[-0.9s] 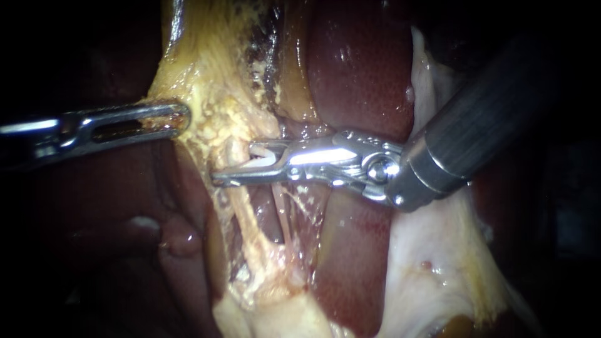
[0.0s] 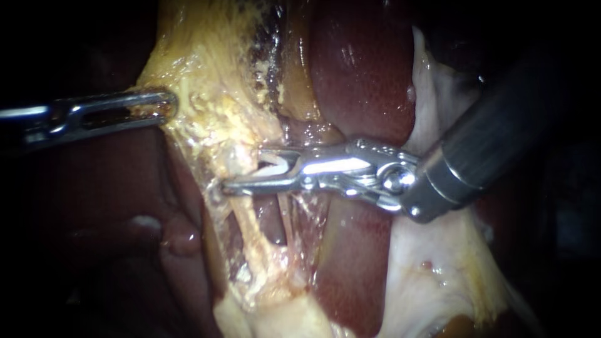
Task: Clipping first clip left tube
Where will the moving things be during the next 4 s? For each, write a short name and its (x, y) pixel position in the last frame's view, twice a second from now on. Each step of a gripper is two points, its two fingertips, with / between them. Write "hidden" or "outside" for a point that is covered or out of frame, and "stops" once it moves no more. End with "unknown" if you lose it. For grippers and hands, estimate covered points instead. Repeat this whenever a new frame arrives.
white surgical clip: (262, 171) (278, 198) (277, 230) (263, 231) (250, 243) (237, 253) (244, 259) stops
thick pale tube (cystic duct): (244, 208) (239, 203) (236, 202) (235, 202) (231, 202) (227, 204) (230, 206) stops
right gripper: (222, 189)/(247, 153) (244, 221)/(249, 179) (250, 255)/(254, 213) (235, 255)/(242, 213) (223, 269)/(224, 227) (208, 281)/(207, 238) (216, 290)/(216, 248) (218, 292)/(217, 250) (214, 278)/(215, 258)

